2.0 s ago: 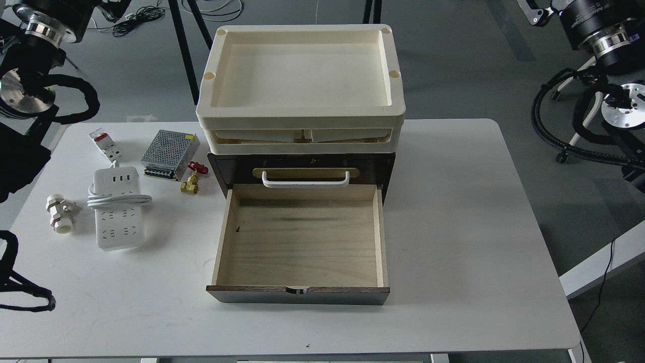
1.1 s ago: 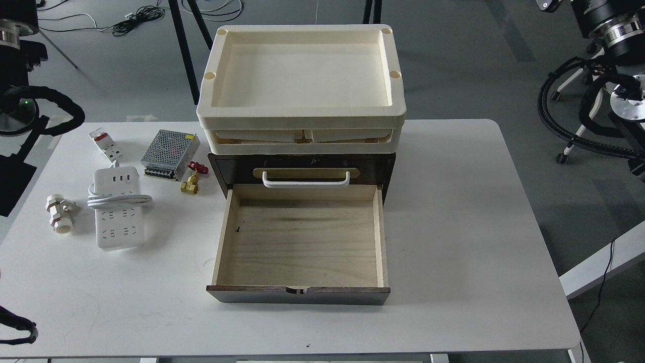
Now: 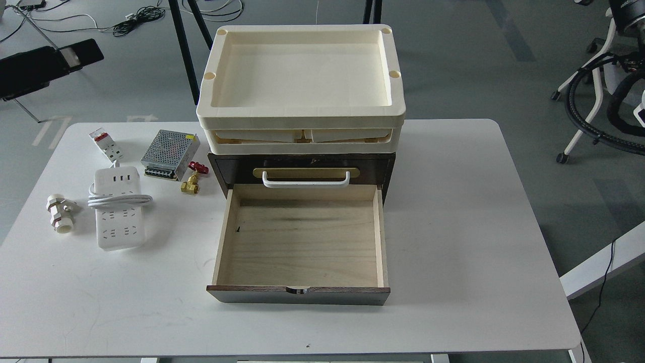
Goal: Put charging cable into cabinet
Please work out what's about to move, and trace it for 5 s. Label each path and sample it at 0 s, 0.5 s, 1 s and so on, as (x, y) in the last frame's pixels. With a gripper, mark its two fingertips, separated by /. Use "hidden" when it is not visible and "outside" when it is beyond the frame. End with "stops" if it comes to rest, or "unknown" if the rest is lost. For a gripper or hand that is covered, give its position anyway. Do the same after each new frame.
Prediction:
white power strip with cable: (119, 207) (119, 207) (119, 207) (119, 207) (119, 207) (119, 207) (119, 207) (119, 207) (119, 207) (115, 197) (111, 184)
robot's left gripper: (94, 40)/(76, 53) (105, 164)/(67, 146) (115, 213)/(85, 184) (141, 203)/(113, 176) (136, 205)/(111, 179) (133, 204)/(113, 183) (126, 201)/(109, 181) (128, 202)/(114, 186) (126, 200)/(120, 192) (127, 194)/(123, 189) (124, 189)/(121, 185)

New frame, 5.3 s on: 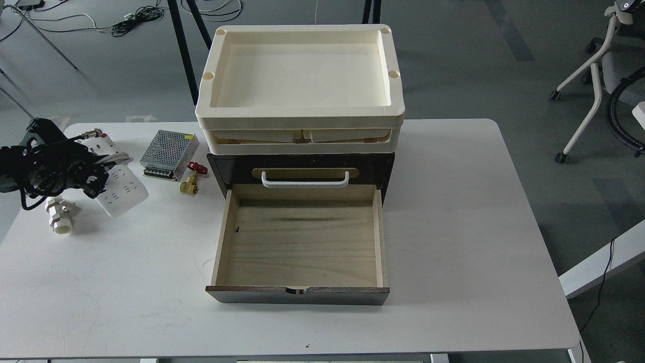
white power strip with cable: (109, 176) (59, 192) (69, 228) (185, 252) (284, 245) (305, 237) (294, 229) (287, 232) (299, 241) (310, 249) (314, 253)
robot's left gripper: (118, 167)/(115, 163) (17, 138)/(12, 134) (63, 221)/(58, 218) (183, 193)/(179, 191) (290, 231)/(288, 231) (295, 209)/(293, 209) (286, 201)/(284, 202) (277, 208)/(272, 209) (282, 205)/(266, 210) (237, 157)/(221, 169) outside/(80, 37)

